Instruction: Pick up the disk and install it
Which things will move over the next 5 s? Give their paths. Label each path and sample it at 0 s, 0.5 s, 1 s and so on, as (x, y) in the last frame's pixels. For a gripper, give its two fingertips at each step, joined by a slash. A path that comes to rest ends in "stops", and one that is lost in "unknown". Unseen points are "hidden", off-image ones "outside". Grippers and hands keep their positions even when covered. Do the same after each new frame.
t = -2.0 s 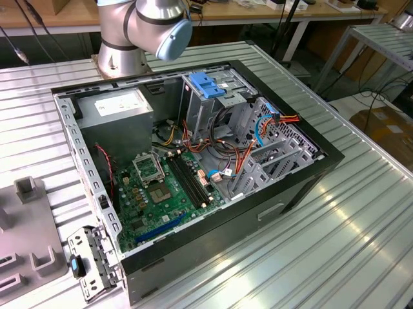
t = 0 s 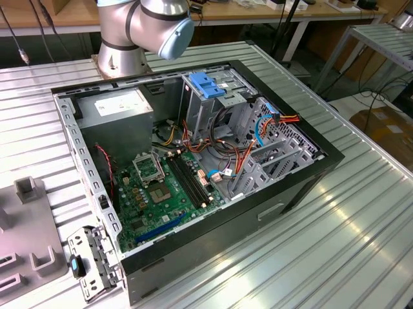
hard disk in blue caddy: hidden hidden hidden (0, 52) (0, 50) (8, 49) (20, 47) (36, 45) (52, 44) (66, 42) (81, 40)
gripper: outside outside outside outside outside outside outside/(12, 8) outside/(33, 7) outside/(52, 7) outside/(72, 6) outside/(90, 5)

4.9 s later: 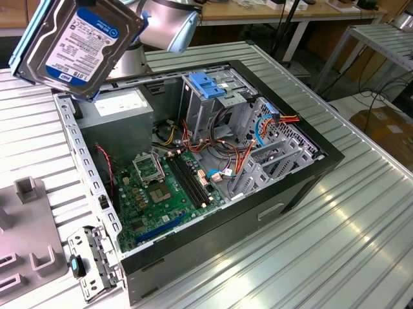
hard disk in blue caddy: (78, 41) (92, 39) (108, 37) (130, 35) (135, 34) (137, 33) (137, 33) (139, 34) (141, 36) (144, 37) (148, 40)
gripper: outside/(87, 5) outside/(104, 5) outside/(121, 4) outside/(139, 4) outside/(151, 3) outside/(151, 3) outside/(151, 3) outside/(151, 3) outside/(151, 3) outside/(158, 6) (152, 0)/(161, 9)

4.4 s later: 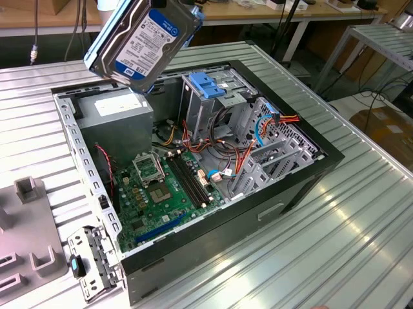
hard disk in blue caddy: (143, 37) (147, 39) (151, 42) (154, 44) (159, 47) (165, 50) (168, 52) (176, 57) (184, 61) (192, 66) (200, 70)
gripper: outside/(156, 6) outside/(160, 8) (156, 3)/(165, 12) (161, 5)/(170, 14) (167, 8)/(176, 17) (172, 10)/(181, 19) (176, 12)/(186, 21) (185, 17)/(195, 26) (192, 21)/(202, 30) (202, 27)/(213, 37) (211, 32)/(222, 42)

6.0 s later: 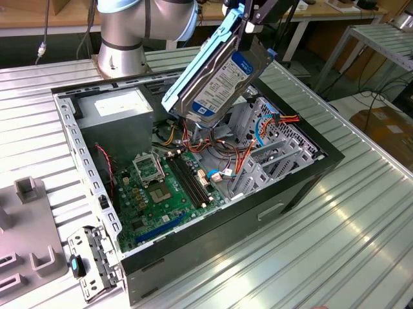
hard disk in blue caddy: (217, 77) (224, 79) (230, 81) (239, 85) (247, 89) (254, 95) (261, 98) (266, 101) (268, 102) (270, 103) (272, 104)
gripper: (230, 38)/(242, 48) (236, 40)/(249, 50) (242, 42)/(255, 52) (248, 44)/(261, 54) (258, 53)/(271, 64) (265, 59)/(278, 70) (272, 63)/(285, 74) (275, 65)/(289, 76) (277, 66)/(291, 77) (279, 67)/(292, 78) (279, 69)/(293, 80)

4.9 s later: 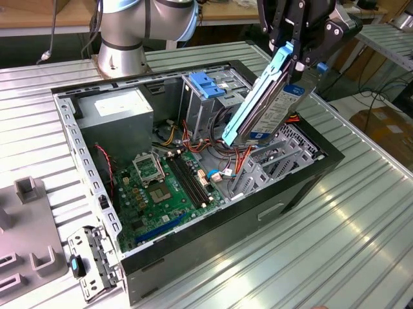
hard disk in blue caddy: (272, 104) (275, 106) (278, 109) (282, 112) (284, 113) (286, 114) (287, 114) (289, 114) (290, 115) (288, 117) (286, 118)
gripper: (279, 69)/(292, 80) (281, 71)/(295, 82) (285, 75)/(298, 86) (287, 78)/(300, 89) (288, 82)/(302, 93) (291, 82)/(304, 93) (293, 82)/(307, 93) (295, 82)/(308, 93) stops

